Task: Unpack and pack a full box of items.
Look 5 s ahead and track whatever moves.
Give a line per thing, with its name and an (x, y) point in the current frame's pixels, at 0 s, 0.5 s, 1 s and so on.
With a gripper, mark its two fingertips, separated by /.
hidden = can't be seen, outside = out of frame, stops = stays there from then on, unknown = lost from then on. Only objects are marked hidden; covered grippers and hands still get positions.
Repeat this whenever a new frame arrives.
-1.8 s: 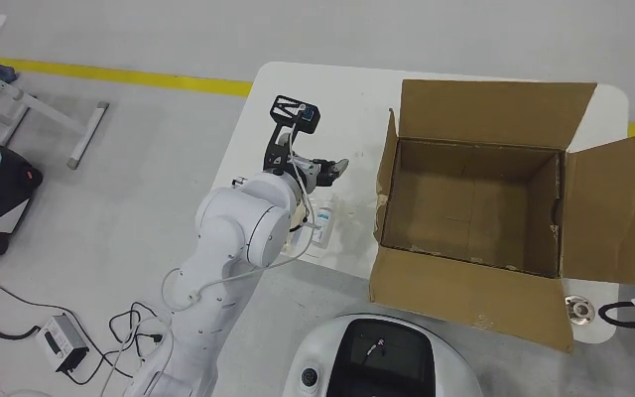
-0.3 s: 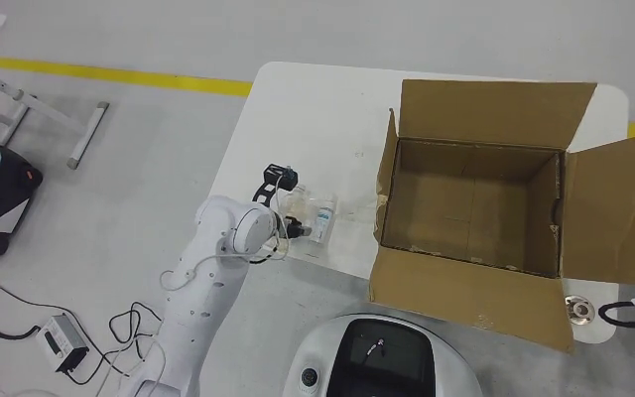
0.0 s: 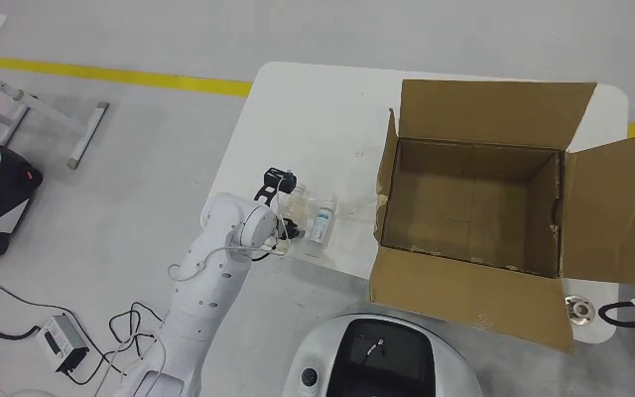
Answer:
clear plastic water bottle: (291, 217) (291, 217) (291, 217) (297, 174) (304, 131) (311, 87) (361, 115) (410, 143) (460, 171) (463, 172) (462, 176)
robot's left gripper: (258, 215)/(306, 236) (260, 214)/(306, 235) (261, 216)/(308, 237) (274, 221)/(299, 232) (275, 186)/(301, 197) (298, 98)/(335, 114) (307, 93)/(345, 111) (400, 130)/(435, 151) (441, 180)/(476, 201) stops

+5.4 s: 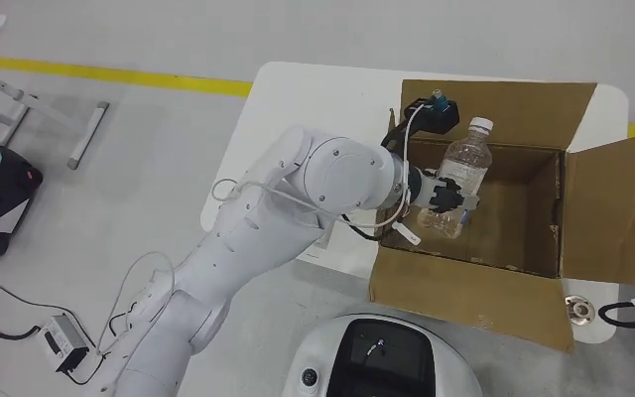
clear plastic water bottle: (460, 181) (458, 187) (456, 193) (454, 199) (441, 203) (426, 206) (420, 207) stops
robot's left gripper: (441, 190)/(479, 205) (442, 197)/(479, 212) (436, 197)/(473, 209) (437, 209)/(474, 218) (423, 210)/(461, 220) (403, 193)/(476, 215) (423, 144)/(494, 205) (396, 130)/(465, 195) (320, 131)/(385, 179) (289, 177)/(346, 207) (293, 203)/(347, 226)

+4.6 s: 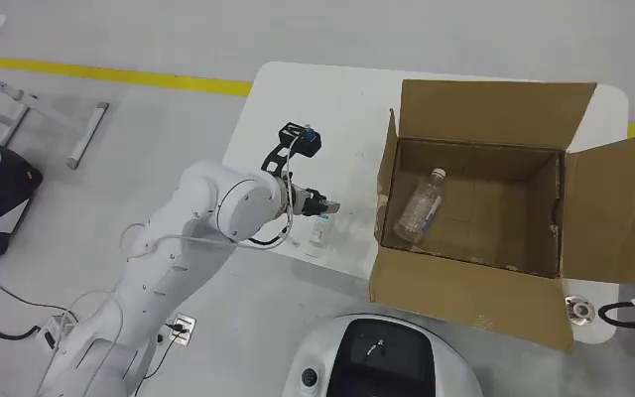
small spray bottle: (322, 222) (322, 222) (322, 222) (322, 222) (322, 222) (323, 222) (333, 195) (348, 151) (363, 108) (379, 90) (411, 93)
robot's left gripper: (285, 183)/(341, 211) (293, 203)/(347, 226) (297, 205)/(348, 232) (294, 211)/(341, 237) (296, 214)/(341, 236) (304, 219)/(336, 235) (313, 223)/(327, 230) (302, 184)/(318, 190) (328, 121)/(348, 130) (377, 106)/(399, 117) (393, 96)/(415, 111)

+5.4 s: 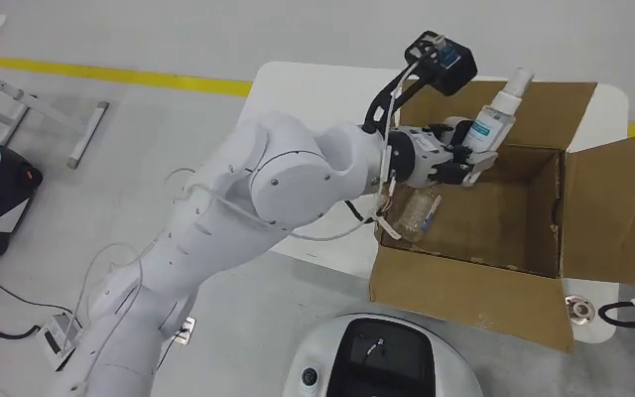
small spray bottle: (493, 128) (505, 166) (494, 176) (457, 199) (450, 217) (446, 228) stops
robot's left gripper: (474, 142)/(496, 160) (486, 178)/(506, 195) (478, 186)/(498, 202) (443, 207)/(461, 219) (434, 205)/(462, 222) (435, 167)/(501, 216) (444, 153)/(505, 224) stops
robot's right gripper: outside outside outside outside outside outside (633, 233)/outside outside outside (610, 302)/(611, 302) (612, 306)/(613, 306)

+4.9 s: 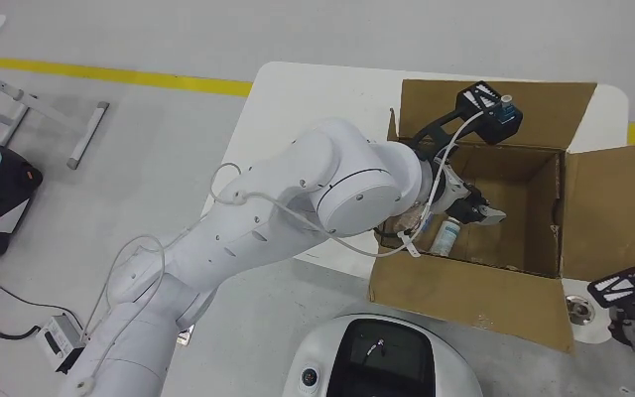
round metal flange: (578, 310) (578, 310) (578, 310) (578, 310) (578, 310) (579, 310) (580, 310) (581, 309) (596, 303) (629, 296) hidden
robot's left gripper: (445, 155)/(506, 227) (445, 155)/(506, 227) (445, 155)/(506, 227) (445, 155)/(506, 227) (445, 155)/(506, 227) (445, 155)/(506, 227) (445, 155)/(506, 227) (445, 155)/(506, 227) (445, 155)/(506, 227) (445, 155)/(506, 227) (425, 124)/(491, 193)
robot's right gripper: (610, 303)/(611, 303) outside (600, 316)/(601, 315) (575, 317)/(607, 304) (569, 322)/(600, 309) (572, 318)/(599, 308) (568, 318)/(593, 308) (573, 315)/(585, 310) (594, 310)/(608, 305) outside outside

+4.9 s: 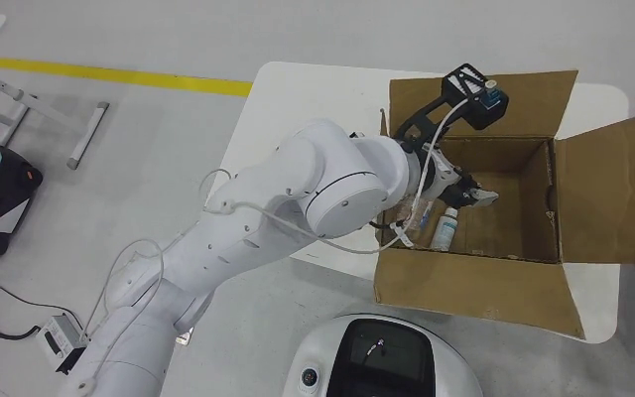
round metal flange: hidden hidden hidden (491, 214) (476, 217) stops
robot's left gripper: (436, 136)/(499, 207) (360, 87)/(435, 142) (349, 86)/(424, 139) (349, 85)/(424, 139) (349, 86)/(424, 139) (349, 85)/(424, 139) (349, 85)/(424, 139) (330, 81)/(405, 131) (340, 102)/(355, 111) (348, 131)/(348, 132) (348, 165)/(348, 166)
robot's right gripper: outside (591, 249)/(606, 239) (503, 221)/(515, 215) (493, 216)/(503, 211) (468, 222)/(509, 202) (477, 195)/(550, 162) outside outside outside (620, 201)/(621, 201) (533, 203)/(533, 203)

